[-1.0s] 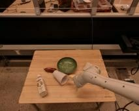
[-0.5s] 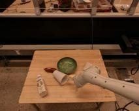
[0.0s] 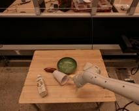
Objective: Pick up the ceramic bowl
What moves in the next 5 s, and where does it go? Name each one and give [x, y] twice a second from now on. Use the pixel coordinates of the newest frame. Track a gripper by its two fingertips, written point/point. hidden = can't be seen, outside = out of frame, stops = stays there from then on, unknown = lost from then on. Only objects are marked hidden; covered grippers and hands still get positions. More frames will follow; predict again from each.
robot's right gripper: [75, 91]/[67, 77] [75, 91]/[67, 77] [75, 91]/[67, 77] [77, 84]/[69, 72] [79, 77]/[70, 67] [78, 75]/[69, 67] [81, 70]/[73, 62] [81, 69]/[73, 60] [77, 69]/[69, 62] [75, 68]/[68, 62] [73, 67]/[71, 65]

